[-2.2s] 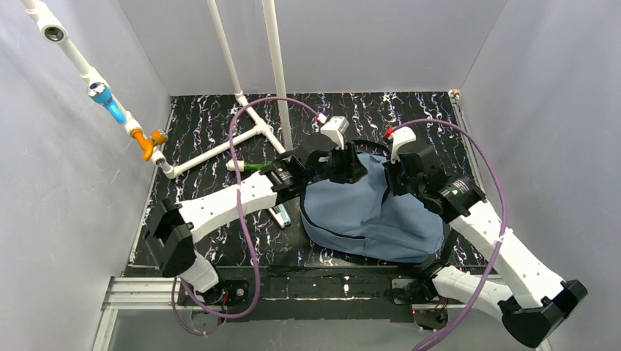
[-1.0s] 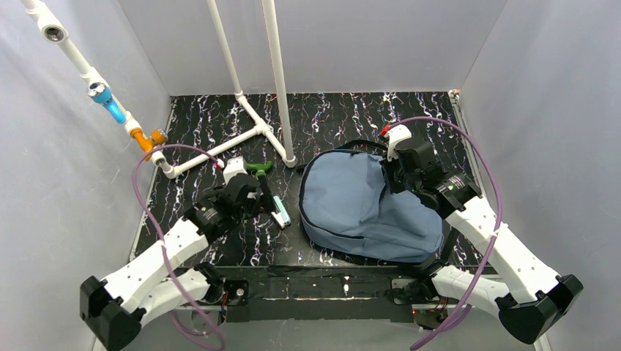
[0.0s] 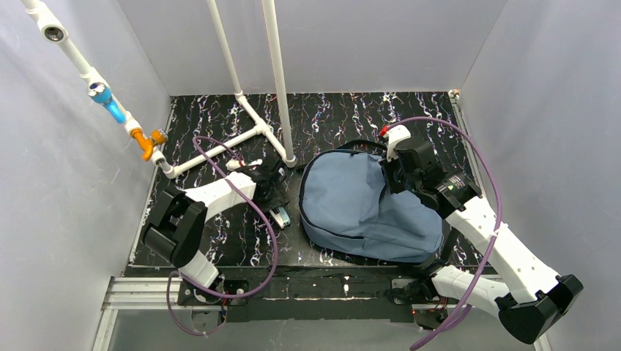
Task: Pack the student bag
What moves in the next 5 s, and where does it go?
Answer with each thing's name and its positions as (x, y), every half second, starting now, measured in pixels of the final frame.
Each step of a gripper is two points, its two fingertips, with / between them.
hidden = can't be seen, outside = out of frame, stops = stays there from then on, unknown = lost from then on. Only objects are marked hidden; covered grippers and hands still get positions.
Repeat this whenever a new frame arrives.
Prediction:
light blue and white stapler: (279, 212) (271, 214) (322, 188) (364, 175) (372, 166) (379, 170) hidden hidden hidden hidden hidden
robot's left gripper: (265, 213)/(282, 206) (264, 208)/(272, 205) (316, 174)/(323, 174) (360, 162)/(367, 162) (371, 162)/(376, 161) (388, 178)/(392, 177) (394, 194)/(402, 193) (361, 202)/(383, 207) (362, 205)/(376, 210) (358, 177)/(384, 180) (363, 175)/(385, 177)

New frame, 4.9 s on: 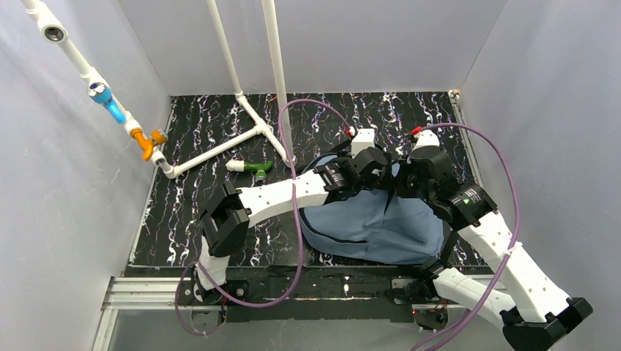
blue fabric backpack: (371, 208) (371, 209) (370, 216) (371, 218) stops
robot's left gripper: (359, 174)/(388, 177) (374, 180)/(375, 180) (375, 185)/(375, 185) (378, 188)/(378, 188) (375, 189)/(375, 189) (375, 189)/(375, 189) (373, 189)/(378, 189) (372, 166)/(383, 165) (371, 170)/(381, 170) (377, 174)/(378, 174) (369, 153)/(369, 153)
robot's right gripper: (393, 182)/(393, 182) (394, 183)/(394, 183) (370, 203)/(378, 203) (365, 172)/(384, 172) (372, 176)/(383, 178) (376, 187)/(382, 188) (379, 192)/(379, 192) (383, 190)/(383, 190) (382, 191)/(382, 191) (383, 194)/(383, 194) (386, 203)/(386, 203)

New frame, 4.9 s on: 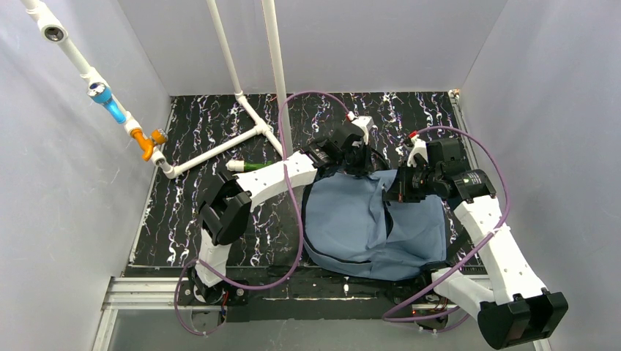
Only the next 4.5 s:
blue fabric backpack: (374, 222) (373, 224) (373, 226) (373, 226) (375, 226) (374, 218) (372, 203) stops
robot's left gripper: (373, 167)/(373, 167) (359, 146)/(365, 148) (373, 170)/(384, 181) (373, 174)/(387, 185) (384, 183)/(385, 183) (381, 172)/(382, 173) (368, 156)/(369, 156) (347, 143)/(365, 147) (266, 119)/(286, 144) (172, 149)/(199, 177)
robot's right gripper: (385, 198)/(385, 198) (389, 209)/(389, 209) (387, 208)/(387, 208) (387, 207)/(387, 207) (387, 206)/(387, 206) (391, 214)/(391, 214) (394, 225)/(394, 225) (391, 196)/(416, 196) (428, 140)/(465, 143) (480, 125)/(524, 136)

